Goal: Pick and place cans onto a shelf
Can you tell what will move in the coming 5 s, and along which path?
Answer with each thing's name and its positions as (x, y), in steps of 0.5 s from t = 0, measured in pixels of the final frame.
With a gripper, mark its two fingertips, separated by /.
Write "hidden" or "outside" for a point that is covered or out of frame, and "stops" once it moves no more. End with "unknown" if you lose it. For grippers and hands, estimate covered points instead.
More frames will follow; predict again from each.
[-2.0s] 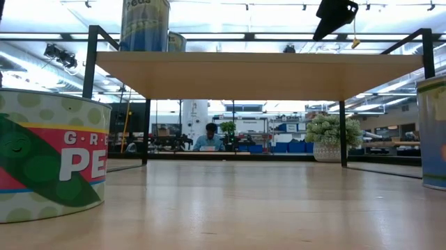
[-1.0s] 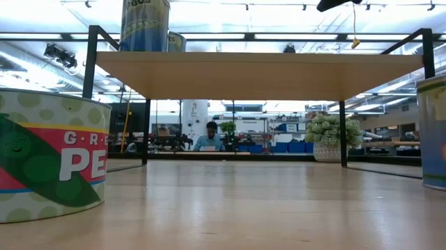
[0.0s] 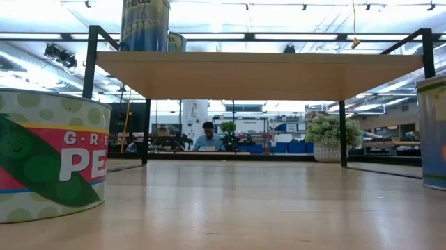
oranges can: hidden hidden hidden hidden hidden hidden (285, 10) (238, 26) (240, 42) (240, 45) (241, 51)
robot's right gripper: outside outside outside outside outside outside outside/(261, 1) (239, 19)/(233, 38) (239, 37)/(233, 52) (239, 40)/(232, 55) (236, 37)/(229, 55)

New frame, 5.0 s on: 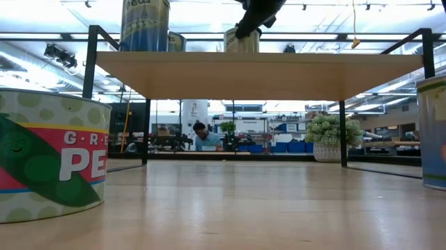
oranges can: (241, 51) (241, 51) (241, 51) (207, 53) (204, 53) stops
robot's right gripper: (236, 37)/(229, 55) (251, 20)/(242, 39) (261, 61)/(257, 71) (225, 64)/(227, 71) (225, 52)/(220, 65) (221, 47)/(214, 59) (241, 40)/(230, 58) outside/(275, 20) outside outside outside

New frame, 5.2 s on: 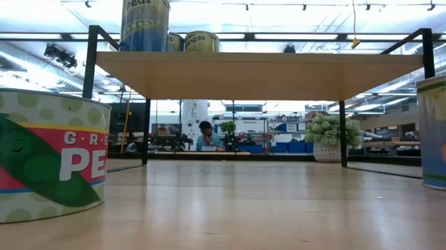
peaches can: (440, 133) (433, 131) (427, 127) (428, 122) (372, 51) (311, 9) (273, 15) (236, 22) (236, 24) (236, 24) (227, 24)
robot's right gripper: outside outside outside/(396, 115) (415, 101)/(370, 121) outside/(347, 54) outside (216, 4)/(229, 27) (211, 14)/(226, 38) outside/(218, 3) (271, 21)/(273, 30) (246, 29)/(255, 44)

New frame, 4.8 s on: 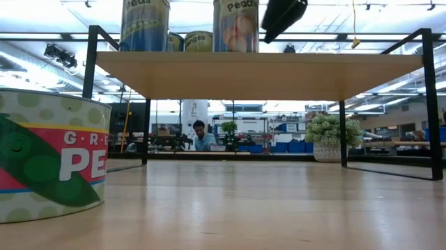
peaches can: (236, 24) (213, 24) (199, 24) stops
robot's right gripper: (264, 31)/(267, 44) (231, 19)/(242, 38) (227, 26)/(239, 40) (246, 33)/(253, 46) outside outside outside outside outside outside outside

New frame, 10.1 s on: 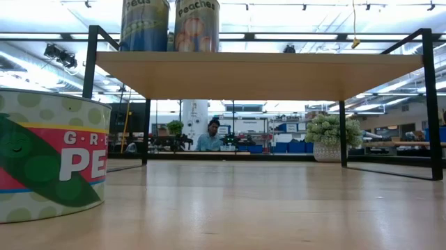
pale green patterned can: hidden hidden (252, 24) (240, 52) stops
robot's right gripper: outside outside (238, 26)/(239, 44) (228, 66)/(229, 78) (231, 70)/(229, 85) (239, 54)/(236, 72) (253, 43)/(251, 62) (285, 6)/(277, 36) outside outside outside

